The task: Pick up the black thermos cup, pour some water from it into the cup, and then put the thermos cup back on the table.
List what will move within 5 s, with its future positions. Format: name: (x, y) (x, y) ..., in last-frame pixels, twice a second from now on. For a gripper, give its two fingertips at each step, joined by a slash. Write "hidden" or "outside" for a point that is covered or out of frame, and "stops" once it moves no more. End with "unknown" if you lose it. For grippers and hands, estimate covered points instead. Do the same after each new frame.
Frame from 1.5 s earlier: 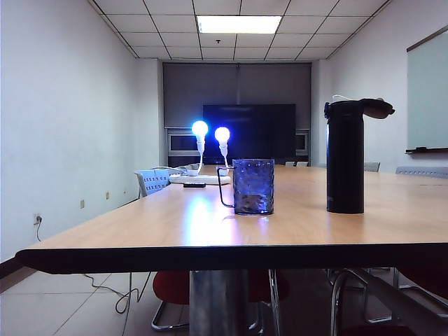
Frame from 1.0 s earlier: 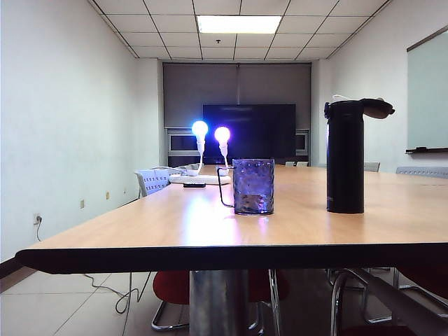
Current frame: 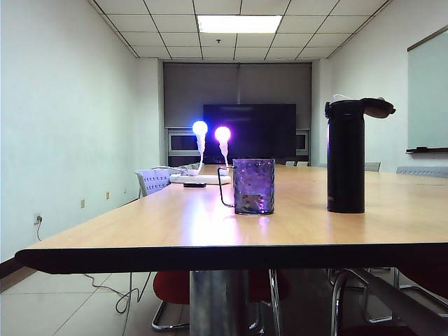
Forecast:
black thermos: (346, 155) (346, 155) (346, 155) (346, 155) (346, 155) (340, 154) (339, 154) (339, 154) (338, 154) (339, 148) (339, 135)
robot's left gripper: outside (150, 34)/(150, 34) (160, 30)/(160, 30) (159, 28)/(159, 28) (169, 79)/(169, 79) (167, 81)/(167, 81) (167, 80)/(167, 80) (167, 80)/(167, 80) (167, 80)/(167, 80) (167, 81)/(167, 81) (176, 109)/(176, 109)
robot's right gripper: outside (423, 4)/(425, 5) (374, 32)/(423, 42) (342, 91)/(388, 98) (318, 120)/(361, 124) (309, 133)/(350, 137) (308, 147)/(349, 150) (307, 150)/(347, 153) (313, 150)/(342, 151) (314, 149)/(343, 149) (316, 116)/(345, 111)

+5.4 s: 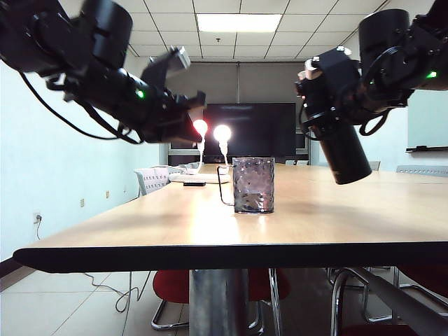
black thermos: (334, 129) (327, 132) (324, 136) (322, 138) (317, 143) (318, 146) (321, 146) (326, 143) (327, 140) (319, 138) (314, 137)
robot's left gripper: (201, 140)/(201, 140) (207, 155)/(207, 155) (201, 173)/(201, 173) (209, 172)/(209, 172) (215, 178)/(215, 178) (219, 179)/(219, 179) stops
robot's right gripper: (306, 125)/(333, 116) (293, 131)/(318, 117) (295, 138)/(317, 120) (296, 141)/(317, 122) (294, 150)/(313, 129) (296, 160)/(309, 134) (299, 161)/(307, 133) (305, 160)/(310, 131) (307, 157)/(309, 127) (299, 153)/(300, 123) (296, 152)/(297, 123)

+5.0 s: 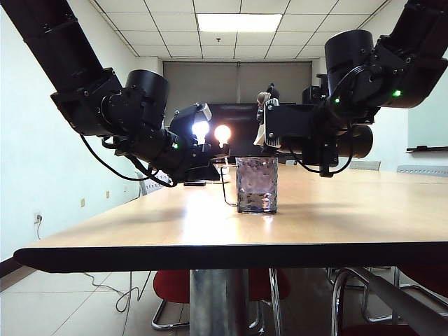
black thermos: (314, 137) (314, 136) (315, 134) (316, 133) (316, 132) (316, 132) (316, 132) (316, 132) (318, 133) (324, 135) (333, 126)
robot's right gripper: (296, 152)/(297, 122) (300, 152)/(299, 122) (302, 151)/(299, 121) (303, 150)/(300, 120) (303, 149)/(300, 119) (303, 149)/(300, 119) (303, 149)/(300, 119) (303, 149)/(300, 119) (302, 149)/(302, 119) (300, 149)/(304, 120) (314, 133)/(337, 112)

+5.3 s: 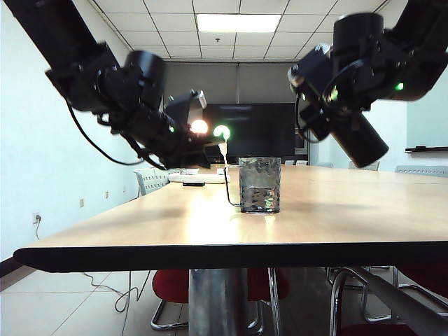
black thermos: (338, 119) (334, 119) (328, 135) (327, 150) (323, 154) (316, 154) (316, 154) (314, 154) stops
robot's left gripper: (209, 166)/(209, 166) (203, 115)/(203, 115) (203, 98)/(203, 98) (204, 98)/(204, 98) (204, 98)/(204, 98) (204, 98)/(204, 98) (203, 97)/(203, 97) (200, 74)/(200, 74) (178, 4)/(178, 4) outside (44, 45)/(44, 45)
robot's right gripper: (314, 117)/(340, 99) (313, 98)/(343, 92) (303, 128)/(328, 131) (301, 144)/(327, 146) (298, 147)/(323, 150) (288, 141)/(317, 144) (292, 135)/(321, 141) (290, 123)/(321, 133) (310, 105)/(335, 117) outside (414, 41)/(415, 41)

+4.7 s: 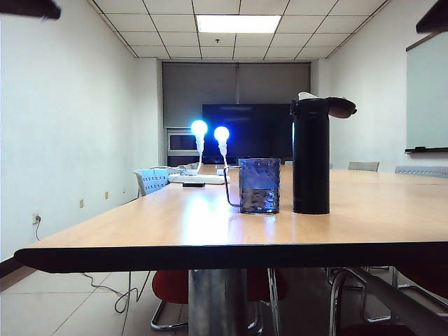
robot's left gripper: (54, 8)/(54, 8) (42, 85)/(42, 85) outside outside outside stops
robot's right gripper: (414, 21)/(415, 22) (416, 64)/(416, 64) (412, 73)/(413, 73) (412, 73)/(413, 73) (412, 73)/(413, 74) outside outside outside outside stops

